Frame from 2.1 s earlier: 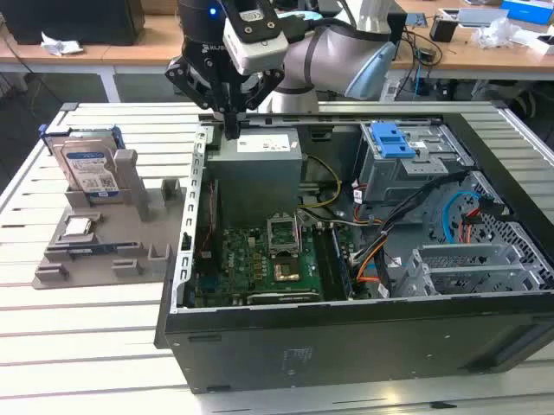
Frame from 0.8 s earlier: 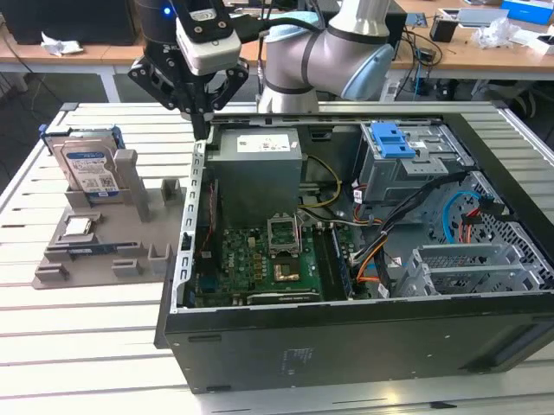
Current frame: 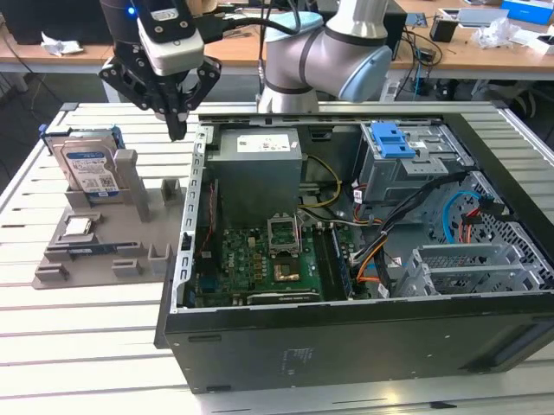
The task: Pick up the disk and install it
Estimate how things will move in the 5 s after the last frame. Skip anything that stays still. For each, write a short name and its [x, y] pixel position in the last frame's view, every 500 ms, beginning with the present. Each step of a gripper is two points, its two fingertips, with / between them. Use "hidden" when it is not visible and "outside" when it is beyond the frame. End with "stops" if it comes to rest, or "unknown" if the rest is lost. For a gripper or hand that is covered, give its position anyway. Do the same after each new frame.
black robot gripper: [174, 140]/[181, 139] [165, 140]/[172, 139] [156, 140]/[163, 139] [147, 140]/[154, 139] [139, 140]/[145, 139] [130, 140]/[137, 139] [121, 140]/[128, 139] [113, 139]/[119, 138] [104, 139]/[111, 137] [97, 139]/[104, 137] [90, 139]/[97, 137]

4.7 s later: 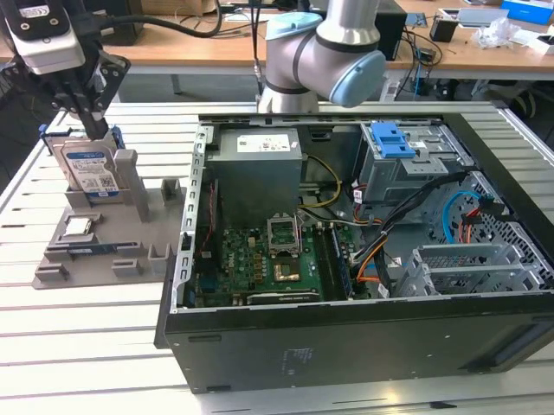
black robot gripper: [94, 139]/[101, 137] [87, 139]/[94, 137] [79, 138]/[86, 137] [72, 138]/[79, 137] [65, 138]/[72, 136] [59, 136]/[66, 134] [53, 134]/[60, 132] [48, 131]/[54, 130] [42, 129]/[49, 128] [37, 127]/[44, 126] [34, 125]/[41, 124]

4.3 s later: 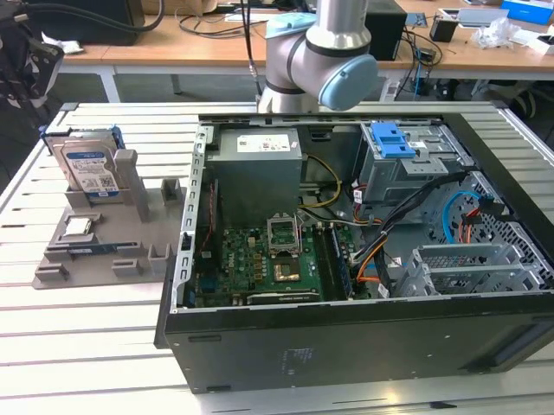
black robot gripper: [38, 128]/[45, 126] [35, 126]/[42, 124] [33, 124]/[40, 123] [30, 122]/[37, 121] [27, 121]/[34, 119] stops

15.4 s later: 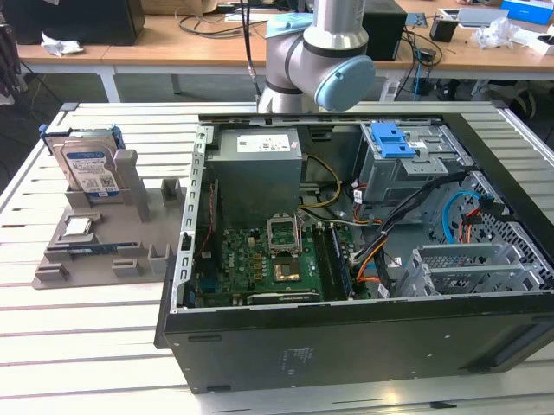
black robot gripper: [22, 120]/[24, 116] [22, 123]/[23, 119] [21, 126]/[22, 121] [20, 128]/[21, 123] [19, 129]/[20, 124] [19, 128]/[20, 124] [21, 127]/[21, 122] [25, 122]/[26, 118] [29, 118]/[30, 114] [32, 115]/[33, 111] [35, 113]/[36, 109]

